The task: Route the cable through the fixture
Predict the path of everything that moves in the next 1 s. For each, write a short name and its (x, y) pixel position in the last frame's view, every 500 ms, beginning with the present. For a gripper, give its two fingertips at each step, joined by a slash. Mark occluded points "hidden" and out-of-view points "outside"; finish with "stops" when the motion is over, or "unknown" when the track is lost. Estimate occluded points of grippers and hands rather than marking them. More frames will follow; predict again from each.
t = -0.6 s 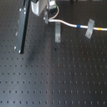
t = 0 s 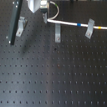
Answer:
white cable: (67, 23) (67, 23) (67, 26)
robot gripper: (46, 23)/(48, 20) (47, 23)/(48, 20) (47, 26)/(48, 22)

